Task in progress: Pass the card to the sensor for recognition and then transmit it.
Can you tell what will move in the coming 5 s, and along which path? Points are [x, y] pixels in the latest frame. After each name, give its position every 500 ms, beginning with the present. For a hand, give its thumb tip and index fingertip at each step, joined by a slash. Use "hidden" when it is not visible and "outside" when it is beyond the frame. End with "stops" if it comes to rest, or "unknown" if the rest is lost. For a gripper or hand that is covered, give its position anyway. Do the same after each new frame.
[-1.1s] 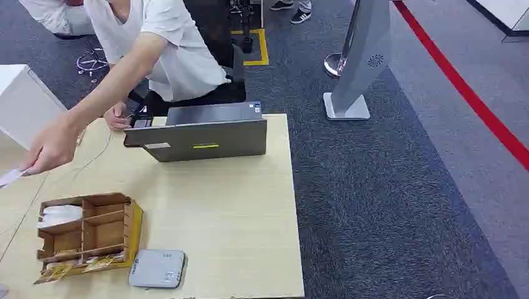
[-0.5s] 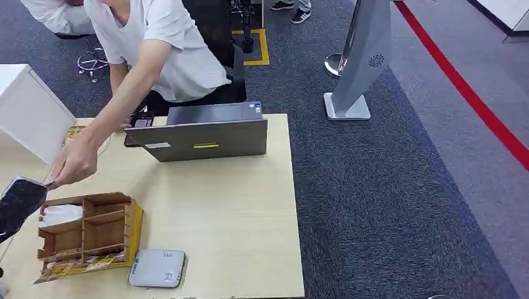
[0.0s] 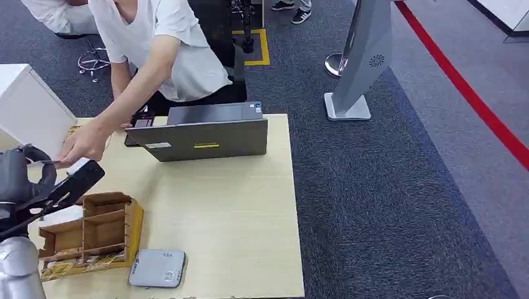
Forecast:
white card: [44, 163] [62, 158] [102, 183] [148, 225] [155, 249] [141, 239] [87, 168] [70, 131] [123, 97] [164, 78] hidden
robot hand: [48, 165]/[44, 158] [66, 161]/[61, 152] [108, 186]/[105, 177] [156, 227]/[155, 219] [160, 251]/[159, 243] [147, 240]/[145, 232] [95, 167]/[91, 160] [74, 133]/[70, 124] [111, 175]/[101, 135] [141, 238]/[130, 176] [130, 283]/[121, 224]
human hand on the right: [58, 164]/[55, 163] [165, 113]/[171, 118] outside outside outside outside [151, 80]/[149, 85] [89, 115]/[84, 113] [129, 94]/[126, 96] [190, 85]/[191, 90] [222, 102]/[226, 106]

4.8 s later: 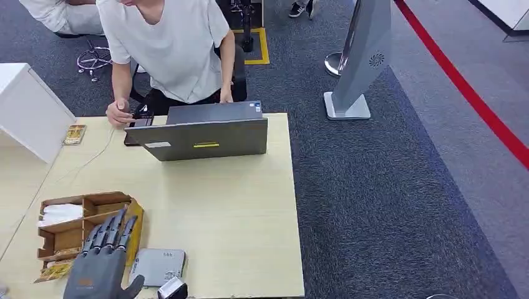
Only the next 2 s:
robot hand: [141, 278]/[135, 216] [115, 291]/[101, 235] [101, 289]/[80, 236] [96, 279]/[80, 241] [90, 271]/[86, 254]

